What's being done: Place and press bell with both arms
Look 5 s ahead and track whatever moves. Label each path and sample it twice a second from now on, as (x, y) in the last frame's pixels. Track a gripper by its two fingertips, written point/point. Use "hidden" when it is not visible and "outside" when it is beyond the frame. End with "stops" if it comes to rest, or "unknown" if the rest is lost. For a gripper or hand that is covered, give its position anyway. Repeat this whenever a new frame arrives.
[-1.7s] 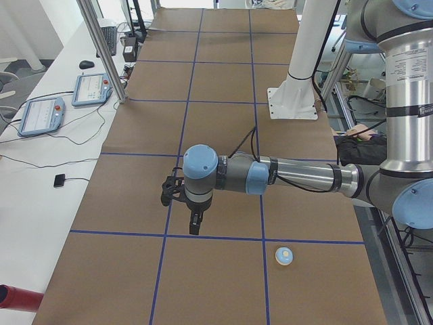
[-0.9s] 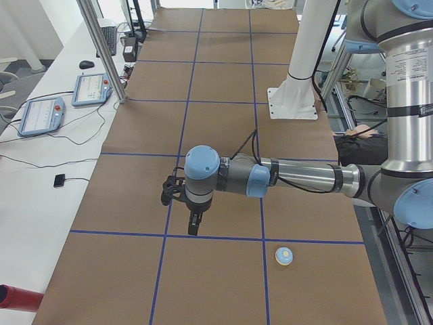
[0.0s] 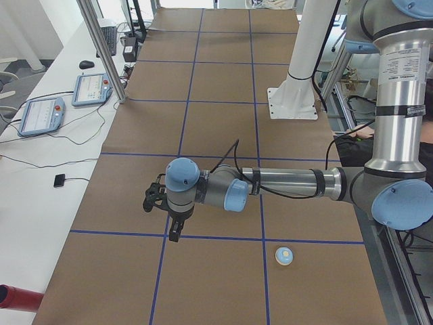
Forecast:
small blue and white bell: (284, 256) (284, 256) (284, 256) (284, 256) (284, 256) (284, 256) (284, 256) (284, 256) (284, 256) (283, 254) (279, 241)
robot's left gripper: (176, 238)/(184, 214) (182, 235)/(192, 214) (218, 249)/(226, 228) (256, 265)/(262, 243) (274, 269)/(278, 246) (279, 264)/(282, 242) (283, 267)/(286, 245) (285, 268)/(287, 246) (286, 268)/(289, 246) (287, 265)/(289, 250) (284, 255)/(287, 240)

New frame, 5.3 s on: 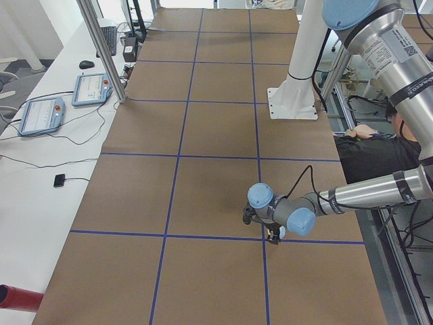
small blue and white bell: (277, 232) (251, 199) (227, 167) (216, 141) (205, 115) (200, 100) (202, 100) (202, 100) (202, 101) (202, 102) hidden
robot's left gripper: (277, 237)/(280, 223) (253, 208)/(256, 195) (224, 171)/(228, 160) (212, 135)/(214, 126) (204, 113)/(205, 105) (203, 105)/(204, 98) (204, 106)/(205, 98) (203, 105)/(203, 95) (186, 99)/(187, 88) (171, 104)/(173, 93) (168, 130)/(175, 118)
robot's right gripper: (216, 4)/outside (216, 4)/outside (216, 4)/outside (216, 4)/outside (216, 3)/outside (216, 3)/outside (216, 3)/outside (215, 3)/outside (208, 4)/outside (200, 15)/(196, 9) (196, 32)/(193, 26)

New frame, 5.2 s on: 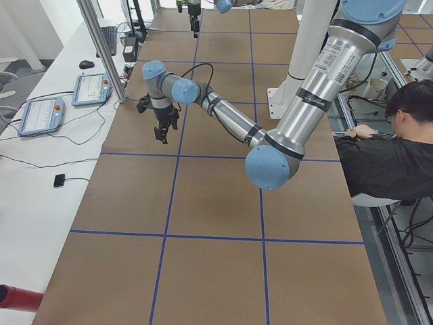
robot's left gripper: (166, 143)/(176, 130) (165, 190)/(178, 174) (186, 240)/(197, 218) (203, 249)/(208, 224) (205, 240)/(208, 214) stops
robot's right gripper: (196, 39)/(193, 33) (195, 59)/(194, 51) (194, 78)/(193, 69) (196, 89)/(196, 80) (200, 96)/(199, 92) (201, 96)/(201, 96) (202, 98)/(202, 98) (203, 98)/(203, 98) (203, 98)/(203, 98) (198, 94)/(198, 93) (191, 74)/(191, 68)

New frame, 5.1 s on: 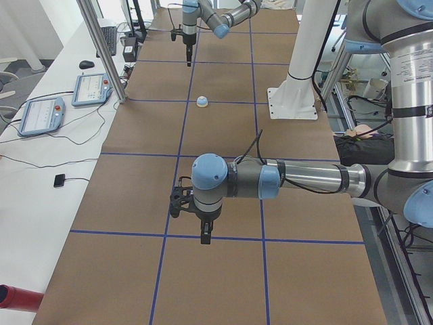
robot's right gripper: (190, 69)/(190, 63) (189, 40)/(187, 33) (196, 16)/(193, 10) outside outside (213, 6)/outside stops

